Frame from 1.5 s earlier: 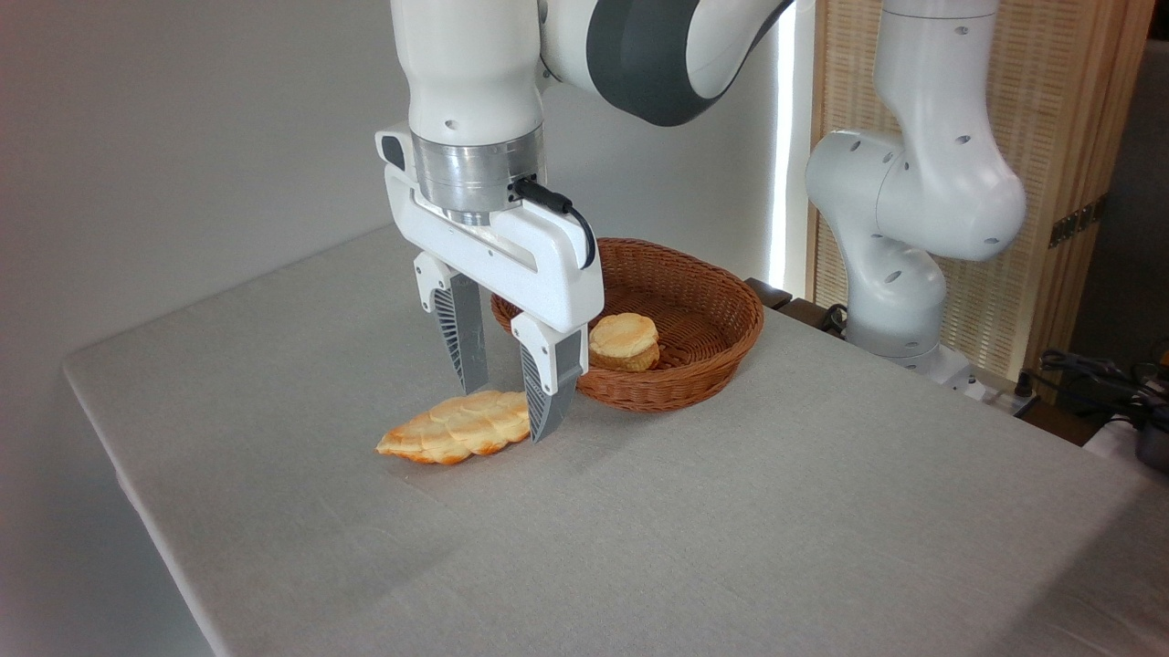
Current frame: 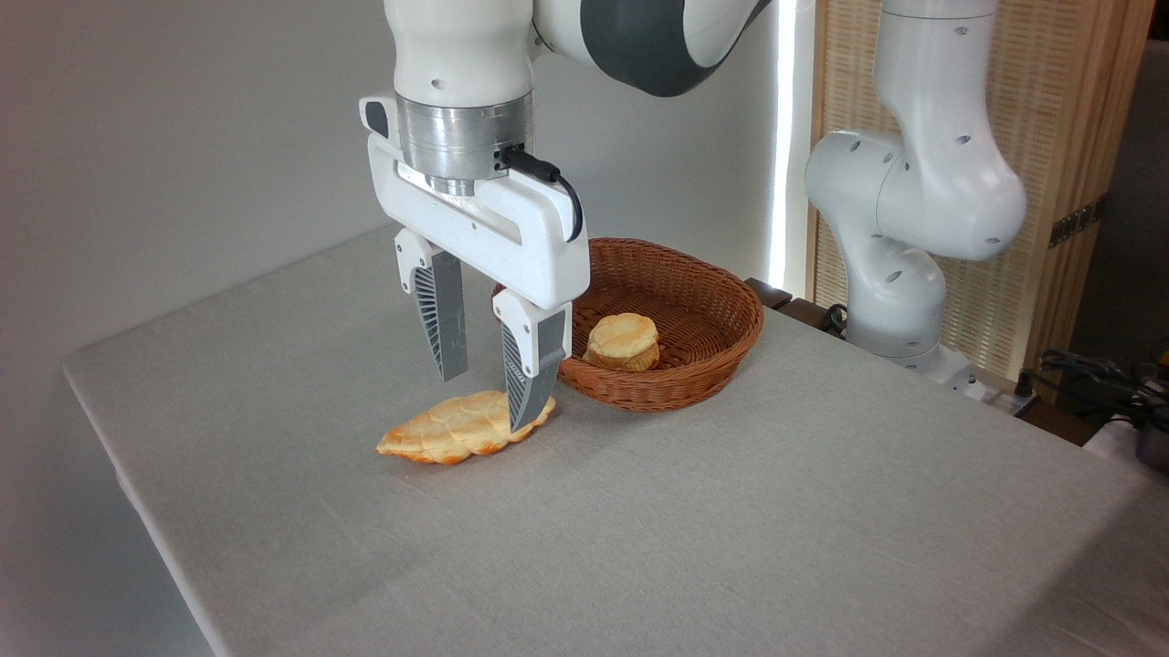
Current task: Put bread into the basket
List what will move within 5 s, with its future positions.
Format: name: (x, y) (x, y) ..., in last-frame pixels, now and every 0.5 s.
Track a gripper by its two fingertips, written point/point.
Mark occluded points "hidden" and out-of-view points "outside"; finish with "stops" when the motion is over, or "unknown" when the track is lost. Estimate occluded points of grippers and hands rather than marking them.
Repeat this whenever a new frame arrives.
robot gripper: (449, 381)/(517, 431) (449, 384)/(517, 434) (449, 387)/(517, 436) (449, 387)/(517, 436) (449, 387)/(517, 436) (449, 387)/(515, 437) (445, 384)/(502, 434) (441, 386)/(484, 433) (448, 400)/(478, 442) (451, 408)/(480, 448) (455, 413)/(482, 451)

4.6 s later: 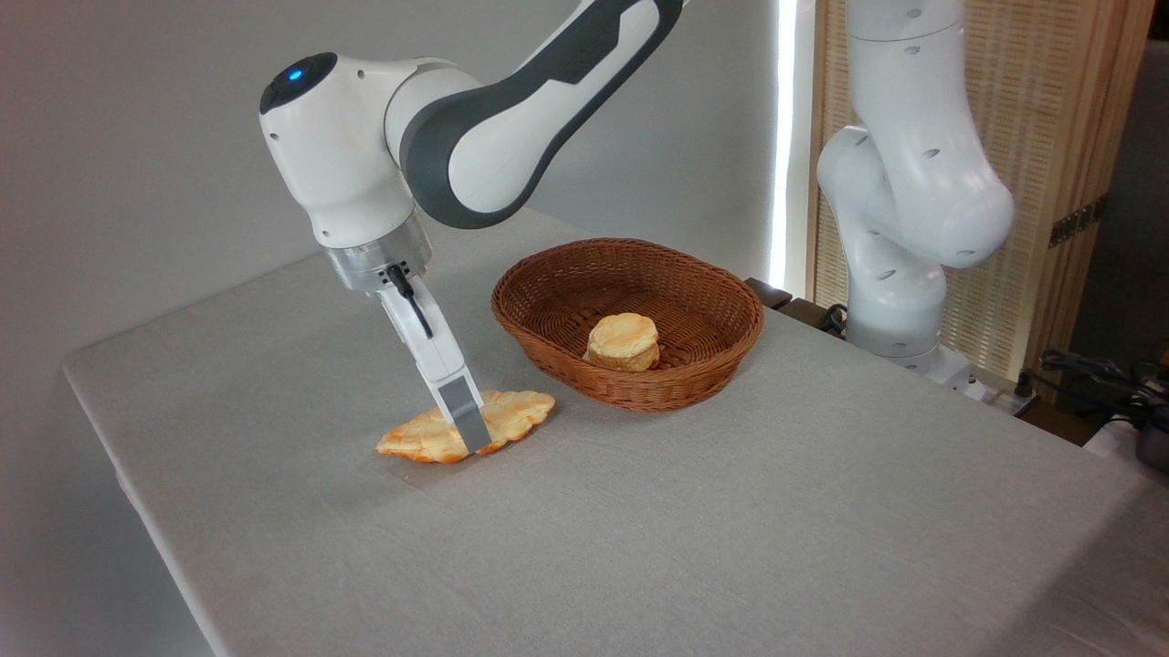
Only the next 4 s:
long golden bread: (466, 425) (465, 421) (465, 422) (453, 404) (483, 336) (545, 243) (580, 250) (592, 297) (601, 303)
robot gripper: (451, 409)/(480, 449) (456, 414)/(483, 452) (460, 419)/(481, 447) (450, 402)/(467, 422) (479, 333)/(499, 352) (541, 241)/(566, 256) (567, 219)/(604, 234) (522, 246)/(572, 270) (464, 287)/(517, 321)

